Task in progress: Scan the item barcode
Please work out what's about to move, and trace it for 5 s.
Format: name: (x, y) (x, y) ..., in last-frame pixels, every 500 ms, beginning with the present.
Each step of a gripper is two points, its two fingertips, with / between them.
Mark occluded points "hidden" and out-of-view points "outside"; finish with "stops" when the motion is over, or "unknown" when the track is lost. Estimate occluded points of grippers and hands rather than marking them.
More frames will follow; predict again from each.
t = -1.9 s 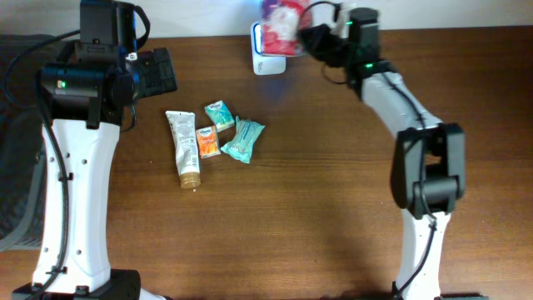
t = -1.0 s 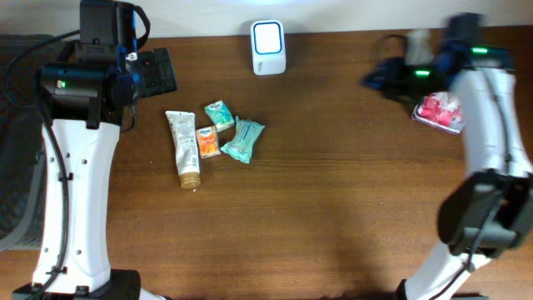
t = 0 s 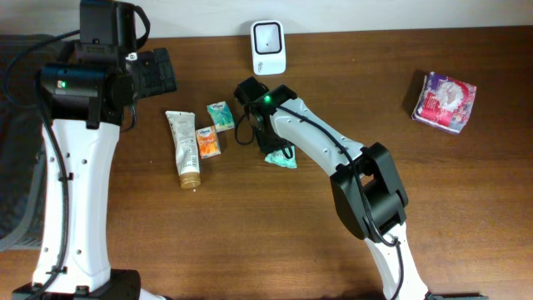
teal wipes pouch: (281, 148) (279, 145) (279, 145) (295, 144) (311, 144) (324, 144) (334, 146) (334, 146) (334, 144) (333, 144) (330, 149)
robot's right gripper: (275, 146)/(292, 141) (264, 155)/(281, 146) (286, 151)/(286, 151) (319, 140)/(322, 144) (324, 139)/(342, 144) (365, 124)/(365, 124) (293, 135)/(324, 124) (326, 137)/(354, 136) (337, 145)/(338, 145) (306, 156)/(324, 148) (318, 139)/(330, 136)

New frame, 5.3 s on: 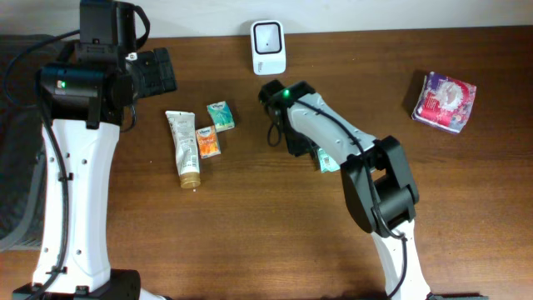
teal wipes pouch: (328, 151) (331, 147) (333, 144) (321, 125) (270, 30) (410, 77) (407, 84) (405, 92) (403, 98) stops
small teal tissue pack: (221, 116) (221, 116) (221, 116) (221, 116) (221, 116) (221, 116) (236, 121) (252, 125) (270, 131) (288, 135) (291, 130)
robot's right gripper: (312, 149)/(330, 143) (310, 132)/(311, 132) (341, 129)/(357, 134) (324, 131)/(324, 131) (270, 31)/(270, 31) (408, 74)/(408, 74) (355, 77)/(368, 81) (216, 114)/(234, 111) (283, 128)/(295, 128) (288, 143)/(298, 135) (288, 142)/(288, 142)

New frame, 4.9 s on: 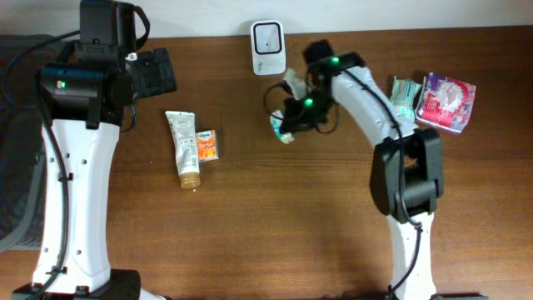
small teal tissue pack: (282, 127) (327, 143) (295, 126) (269, 112) hidden hidden (378, 85) stops
small orange tissue pack: (207, 146) (207, 146) (207, 146) (207, 146) (207, 146) (207, 146) (207, 146) (207, 146) (207, 146) (254, 153) (286, 158)
robot's left gripper: (109, 83)/(161, 71) (109, 83)/(161, 72) (109, 83)/(161, 71) (109, 83)/(161, 71) (109, 83)/(161, 71) (109, 83)/(161, 71) (109, 83)/(161, 71) (112, 83)/(164, 71) (203, 132)/(209, 132) (215, 147)/(215, 147) (187, 107)/(226, 99)
robot's right gripper: (280, 131)/(280, 131) (338, 138)/(350, 144) (321, 142)/(321, 142) (273, 108)/(273, 108) (281, 26)/(281, 26) (399, 61)/(399, 61) (366, 77)/(396, 86) (320, 84)/(358, 88) (343, 80)/(381, 86) stops

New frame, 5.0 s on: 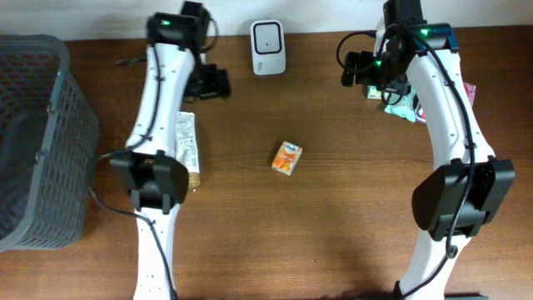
small orange tissue pack: (286, 158) (286, 158) (276, 148) (266, 138) (259, 132) hidden hidden hidden hidden (394, 94) (394, 94)
white tube with gold cap: (185, 149) (185, 149) (185, 149) (185, 149) (185, 149) (185, 149) (185, 149) (185, 149) (185, 149) (185, 149) (212, 155)
robot's left gripper: (187, 107)/(226, 99) (167, 107)/(206, 96) (167, 106)/(206, 96) (167, 106)/(206, 96) (167, 106)/(206, 96) (167, 107)/(206, 96) (167, 106)/(206, 96) (167, 107)/(206, 96) (167, 106)/(206, 96) (178, 129)/(206, 123) (202, 146)/(221, 143)
robot's right gripper: (343, 80)/(381, 86) (288, 128)/(322, 132) (290, 156)/(306, 166) (278, 138)/(278, 138) (264, 135)/(264, 134) outside (280, 35)/(280, 35) (350, 34)/(350, 34) (382, 92)/(423, 91) (431, 68)/(478, 74) (431, 68)/(478, 74)

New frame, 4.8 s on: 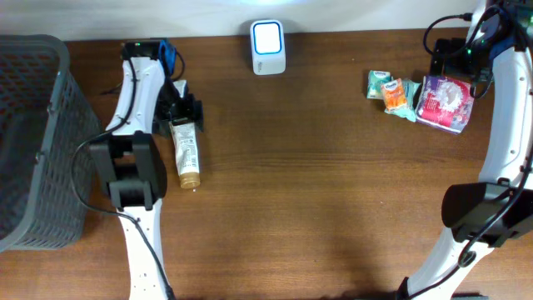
white tube with gold cap: (185, 149) (261, 154) (272, 149) (283, 144) (276, 143) (266, 143) (266, 143) (262, 121) (262, 58) (305, 115) (323, 136)
robot's left gripper: (173, 137)/(202, 130) (263, 145)/(268, 145) (264, 123)/(268, 122) (223, 113)/(240, 110) (285, 123)/(298, 122) (193, 101)/(225, 92) (151, 103)/(189, 91) stops
robot's right gripper: (431, 68)/(478, 74) (431, 68)/(478, 74) (431, 68)/(478, 74) (432, 67)/(478, 73) (380, 80)/(415, 91) (323, 80)/(355, 85) (253, 138)/(275, 131) (270, 81)/(270, 81) (260, 50)/(261, 50) (336, 125)/(338, 124) (308, 134)/(344, 125)

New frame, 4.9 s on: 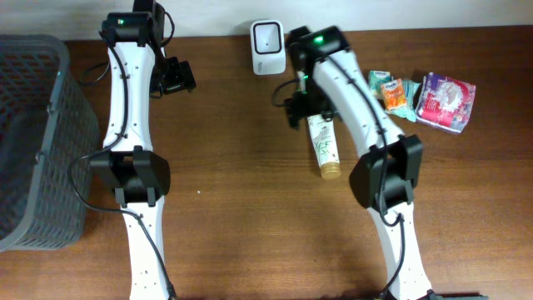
small teal tissue pack: (378, 85) (378, 85) (378, 85) (378, 85) (360, 79) (344, 72) stops
small orange tissue pack: (394, 94) (394, 94) (394, 94) (394, 94) (368, 91) (351, 92) stops
white tube with gold cap: (324, 140) (319, 122) (269, 23) (406, 58) (395, 76) (383, 74) stops
robot's right gripper: (297, 130)/(334, 121) (316, 124)/(319, 123) (264, 28)/(264, 28) (402, 56)/(403, 56) (415, 86)/(427, 91) (433, 115)/(465, 120) (414, 180)/(466, 184) (397, 240)/(451, 236) (364, 210)/(408, 190) (373, 183)/(418, 173) (375, 181)/(417, 178)

